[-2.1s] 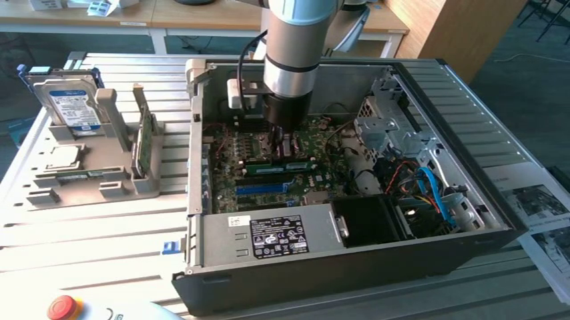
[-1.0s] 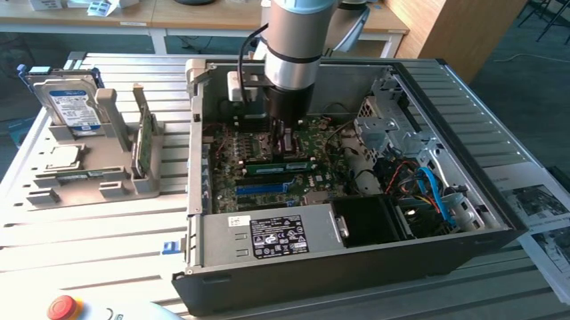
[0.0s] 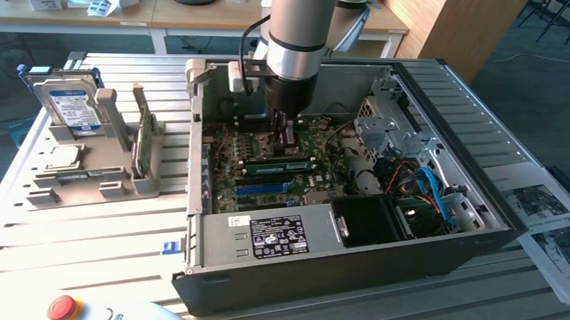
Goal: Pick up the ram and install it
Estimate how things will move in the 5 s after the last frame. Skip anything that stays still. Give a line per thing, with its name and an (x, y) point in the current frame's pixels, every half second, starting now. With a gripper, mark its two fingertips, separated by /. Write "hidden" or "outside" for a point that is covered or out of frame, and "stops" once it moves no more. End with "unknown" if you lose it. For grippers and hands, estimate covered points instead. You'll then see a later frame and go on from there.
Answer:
gripper: (277, 153)/(277, 153) (278, 151)/(278, 151) (278, 148)/(278, 148) (279, 145)/(279, 145) (279, 142)/(279, 142) (280, 139)/(280, 139) (280, 135)/(280, 135) (281, 132)/(281, 132) (282, 123)/(282, 123) (282, 115)/(282, 115) (283, 112)/(283, 112)

